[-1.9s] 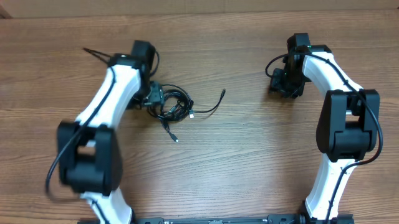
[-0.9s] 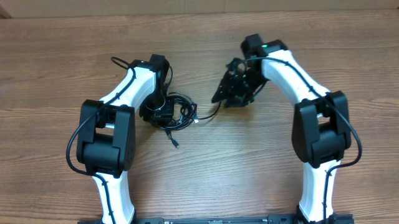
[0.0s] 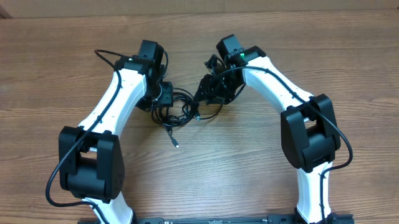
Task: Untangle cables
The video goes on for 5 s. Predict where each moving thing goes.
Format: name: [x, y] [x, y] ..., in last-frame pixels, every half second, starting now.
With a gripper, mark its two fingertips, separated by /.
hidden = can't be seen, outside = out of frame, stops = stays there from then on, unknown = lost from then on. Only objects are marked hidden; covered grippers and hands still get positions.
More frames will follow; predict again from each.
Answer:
coiled black USB cable: [174, 111] [175, 111] [175, 111] [176, 113] [180, 102] [184, 92] [184, 94] [164, 110] [156, 115] [160, 113] [162, 114]
black cable with slim plugs: [185, 110] [185, 110] [185, 110] [186, 112] [188, 105] [191, 99] [191, 98] [175, 109] [171, 111] [176, 108] [176, 107]
robot's left gripper: [154, 105]/[170, 103] [167, 103]/[173, 101] [177, 109]/[182, 107] [182, 113]/[186, 110] [187, 113]/[187, 113] [185, 74]/[185, 74] [168, 83]/[168, 83] [173, 99]/[173, 99] [171, 95]/[171, 95] [175, 89]/[175, 89] [172, 92]/[174, 91]
robot's right gripper: [196, 101]/[206, 103] [201, 102]/[211, 104] [208, 103]/[219, 104] [209, 103]/[219, 104] [215, 106]/[219, 106] [234, 89]/[239, 90] [226, 86]/[239, 90] [207, 93]/[220, 96] [191, 102]/[202, 101] [184, 91]/[191, 92] [186, 84]/[188, 84]

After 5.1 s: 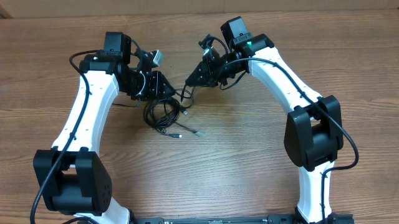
coiled black USB cable: [162, 114] [163, 114] [162, 114] [162, 114] [162, 112] [161, 111] [161, 110] [160, 108] [159, 107] [162, 105] [164, 105]
black cable with slim plugs: [175, 108] [178, 101] [184, 95] [186, 94] [186, 94] [186, 93] [186, 91] [188, 82] [194, 62] [217, 50] [238, 68]
robot's left gripper: [168, 93]/[174, 92] [145, 110]/[160, 107] [141, 125]/[142, 125] [139, 123]/[140, 123] [140, 117]/[140, 117] stops
robot's right gripper: [188, 84]/[188, 84] [199, 87]/[199, 87] [223, 88]/[223, 88] [263, 79]/[264, 79] [222, 88]/[232, 90] [188, 89]/[206, 86] [190, 94]/[193, 94] [214, 57]/[214, 57] [232, 22]/[232, 22] [258, 6]/[258, 6] [283, 48]/[285, 48]

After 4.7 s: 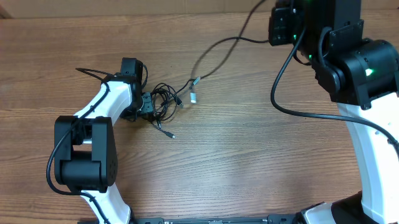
black cable with slim plugs: [229, 49] [244, 81] [259, 113] [262, 119] [262, 119] [262, 119] [262, 119] [261, 119] [260, 119] [251, 114] [232, 105]
robot's left gripper: [141, 114]/[141, 114] [141, 113]/[141, 113] [142, 112]/[142, 112] [142, 111]/[143, 111] [143, 110]/[143, 110] [143, 110]/[144, 110] [143, 110]/[145, 110] [143, 110]/[145, 110] [143, 109]/[145, 109] stops
robot's right gripper: [280, 10]/[280, 10] [271, 68]/[275, 68] [241, 79]/[256, 79] [210, 108]/[226, 105] [208, 116]/[221, 110] [189, 111]/[209, 111] [168, 95]/[189, 106] [170, 102]/[188, 113] [169, 104]/[188, 115] [185, 108]/[185, 108] [208, 77]/[208, 77]

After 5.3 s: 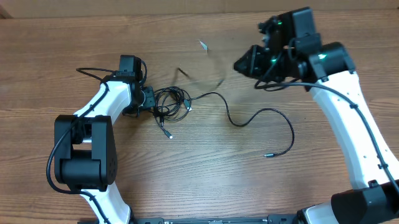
black cable with slim plugs: [228, 105] [228, 105] [228, 105] [228, 105] [228, 105] [228, 105] [228, 105] [228, 105] [228, 105] [227, 103] [211, 93]
robot's right gripper: [236, 69]/[242, 70] [220, 86]/[244, 90] [171, 87]/[192, 85] [163, 83]/[181, 81] [172, 86]/[172, 86] [184, 71]/[184, 71] [169, 77]/[184, 77] [162, 82]/[180, 80] [157, 82]/[175, 80] [165, 86]/[165, 86] [188, 60]/[188, 60]

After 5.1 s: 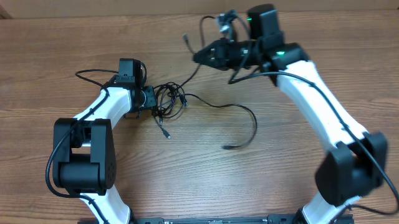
black cable with slim plugs: [207, 91] [219, 75] [249, 61] [290, 47] [327, 75] [336, 91] [341, 105] [346, 116] stops
robot's right gripper: [198, 59]/[198, 59] [266, 44]/[266, 44] [319, 21]/[319, 21] outside outside outside outside outside [380, 116]/[386, 136] [363, 154]/[363, 172] [362, 159]/[356, 174]

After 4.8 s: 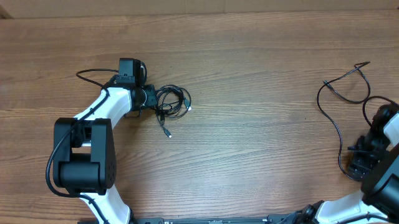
black cable with slim plugs: [346, 116] [346, 116] [346, 116] [346, 116] [346, 116] [345, 116] [345, 116] [351, 123] [362, 133] [363, 135] [359, 136]
robot's right gripper: [360, 159]/[355, 178] [365, 161]/[360, 174] [361, 156]/[362, 173] [366, 163]/[361, 182] [370, 161]/[367, 183] [342, 76]/[352, 96] [321, 56]/[338, 73] [349, 90]/[349, 90] [366, 148]/[367, 150] [370, 147]/[369, 175] [341, 127]/[346, 154]

